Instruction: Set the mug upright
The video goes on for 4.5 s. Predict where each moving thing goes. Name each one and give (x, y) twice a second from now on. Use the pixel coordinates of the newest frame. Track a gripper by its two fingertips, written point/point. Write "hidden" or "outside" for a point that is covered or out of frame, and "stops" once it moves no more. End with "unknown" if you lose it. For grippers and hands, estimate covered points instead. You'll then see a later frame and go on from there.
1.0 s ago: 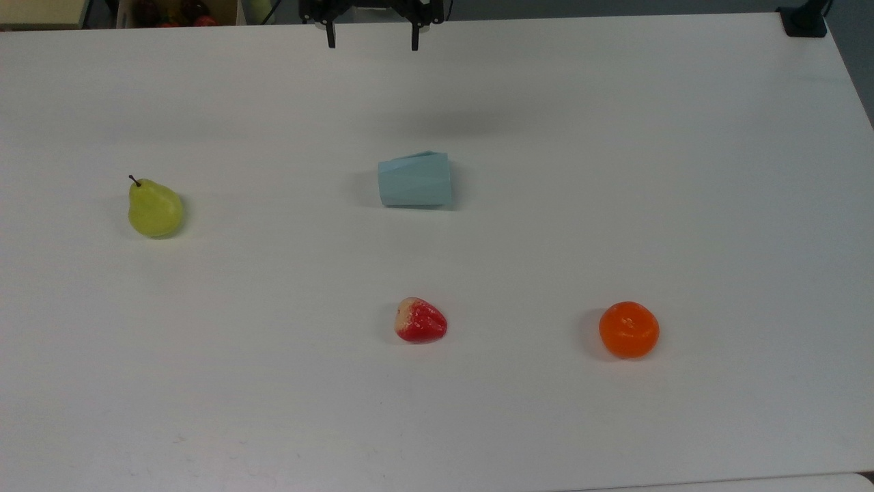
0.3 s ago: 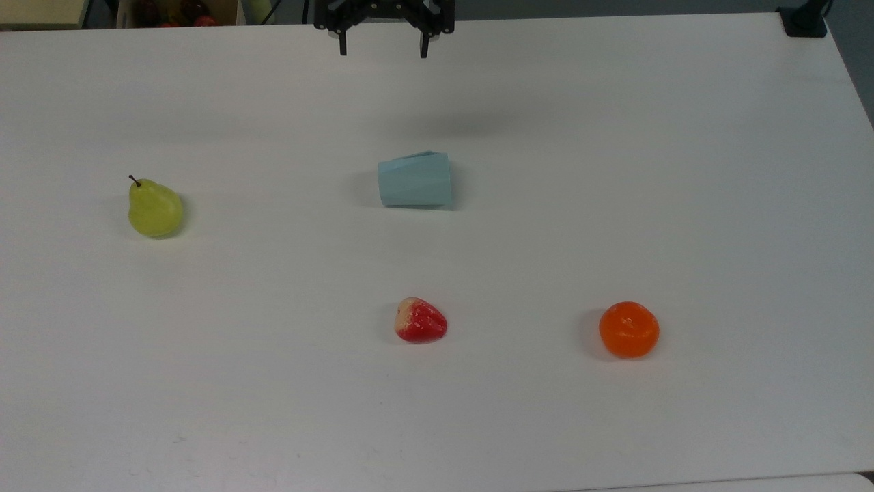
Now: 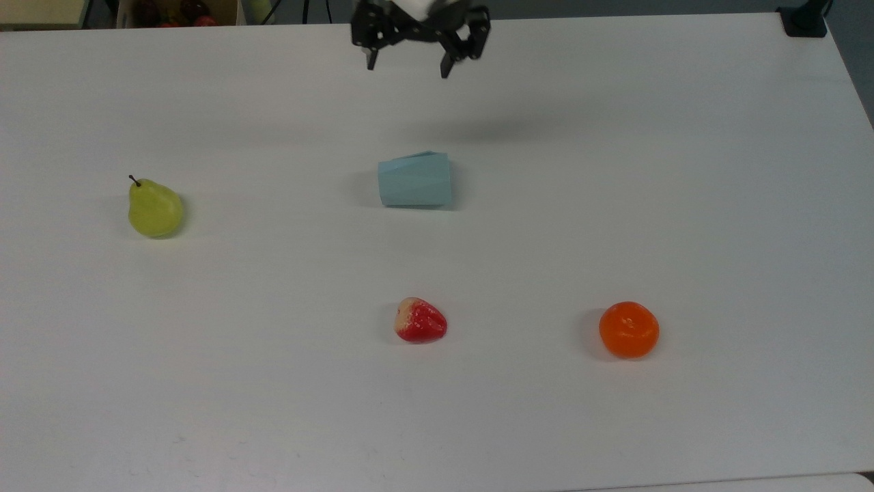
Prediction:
light blue pentagonal mug: (417, 180) (417, 180) (417, 180) (414, 181) (400, 183) (396, 172) (417, 166) (465, 195) stops
gripper: (373, 65)/(440, 73) (423, 113)/(472, 134) (420, 150)/(459, 173) (395, 164)/(426, 184) (392, 171)/(403, 178) (381, 160)/(383, 161) (389, 148)/(391, 148) (442, 196)/(444, 195) (439, 204)/(448, 202) (403, 161)/(462, 153)

